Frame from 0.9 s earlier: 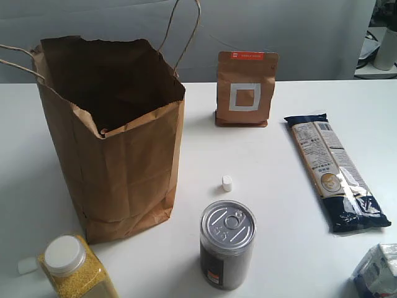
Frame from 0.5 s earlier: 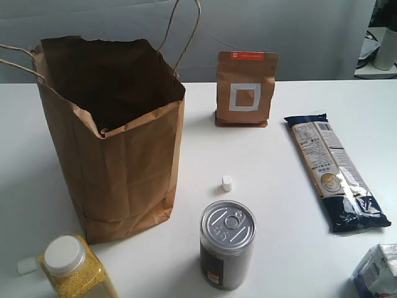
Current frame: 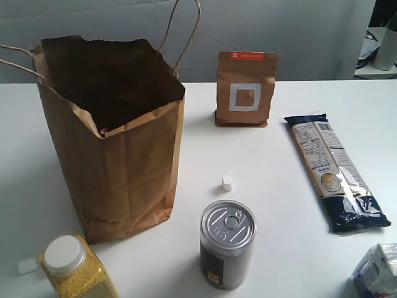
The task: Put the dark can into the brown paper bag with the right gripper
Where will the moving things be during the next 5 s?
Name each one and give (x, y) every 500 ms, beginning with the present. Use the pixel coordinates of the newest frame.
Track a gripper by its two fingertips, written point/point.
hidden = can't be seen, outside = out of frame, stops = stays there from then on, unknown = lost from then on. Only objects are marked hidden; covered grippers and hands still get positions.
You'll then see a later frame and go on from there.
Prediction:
dark can with silver lid: (227, 245) (227, 245) (227, 245) (227, 245) (231, 236) (223, 167) (191, 116) (153, 72) (125, 52) (124, 77) hidden
robot's right gripper: outside (291, 176)/(323, 173) (191, 209)/(262, 197) (190, 234)/(254, 219) (202, 240)/(253, 228) (195, 155)/(254, 140) (135, 70)/(203, 64) outside (78, 4)/outside (80, 54)/(132, 37) (63, 52)/(135, 27)

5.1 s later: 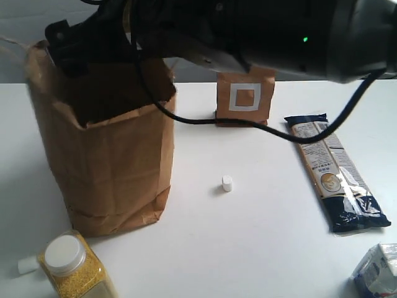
robot's right gripper: (65, 49)/(138, 25) outside (265, 44)/(265, 44) (387, 124)/(387, 124) outside outside outside outside outside stops

